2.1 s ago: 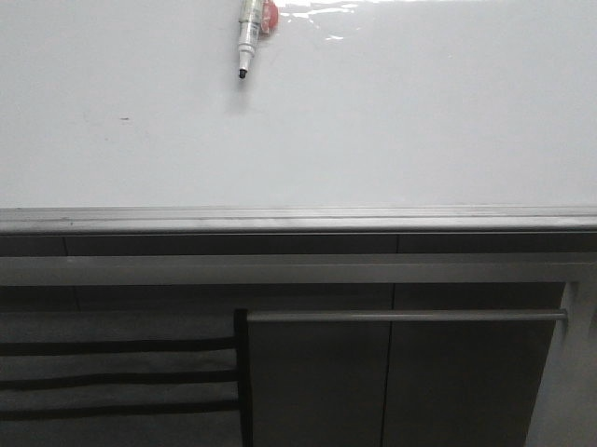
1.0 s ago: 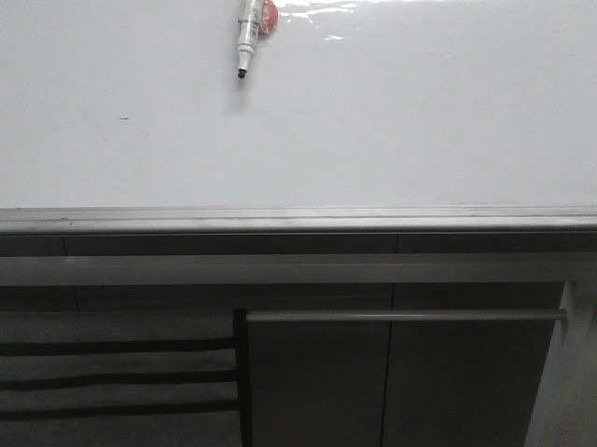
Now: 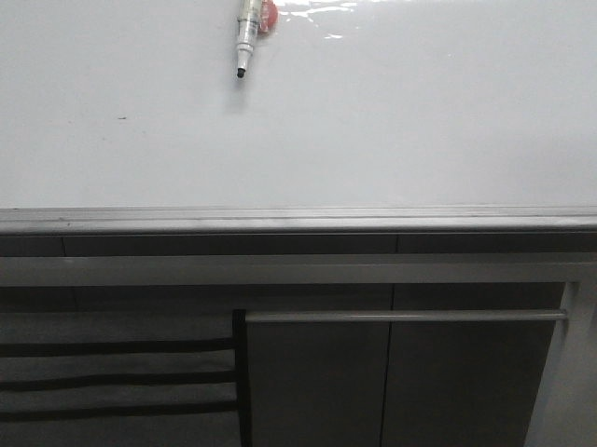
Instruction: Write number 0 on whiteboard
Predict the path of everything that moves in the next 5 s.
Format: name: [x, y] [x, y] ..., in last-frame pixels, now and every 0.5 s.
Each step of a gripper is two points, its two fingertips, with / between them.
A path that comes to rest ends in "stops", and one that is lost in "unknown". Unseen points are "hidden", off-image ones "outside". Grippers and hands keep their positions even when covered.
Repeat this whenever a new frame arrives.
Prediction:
white marker with red magnet: [254, 30] [254, 30] [254, 30] [254, 30] [254, 30] [254, 30] [254, 30] [254, 30] [254, 30] [266, 34] hidden
black robot gripper: outside outside [47, 0]/[92, 11] [189, 17]/[246, 20] outside outside [229, 18]/[320, 20] [221, 13]/[305, 10] [214, 43]/[291, 36] [254, 52]/[318, 48] outside

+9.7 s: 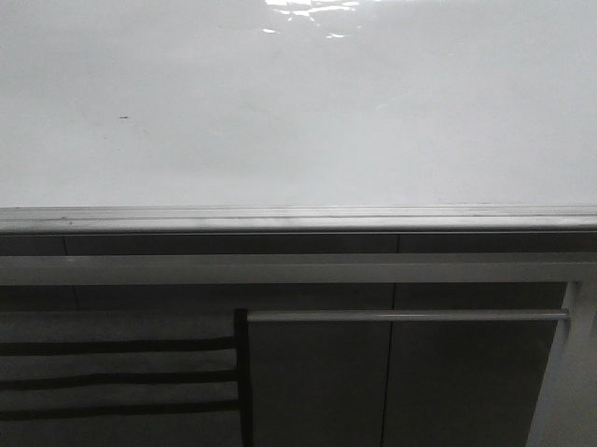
white marker with red magnet: hidden hidden hidden hidden hidden hidden hidden [462, 5] [461, 10] [465, 16] [484, 12]

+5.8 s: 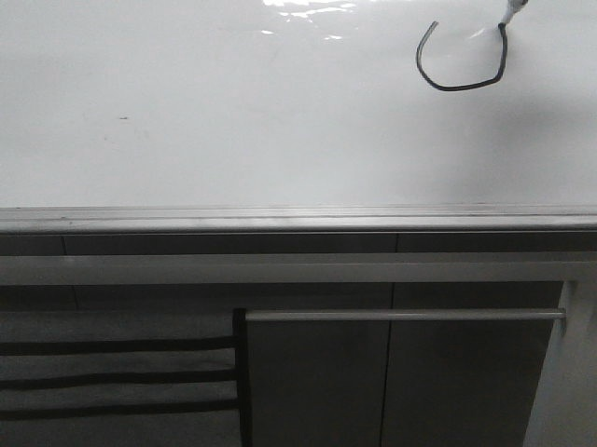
white marker with red magnet: [515, 7] [489, 8] [463, 9] [437, 10] hidden hidden hidden hidden hidden hidden hidden

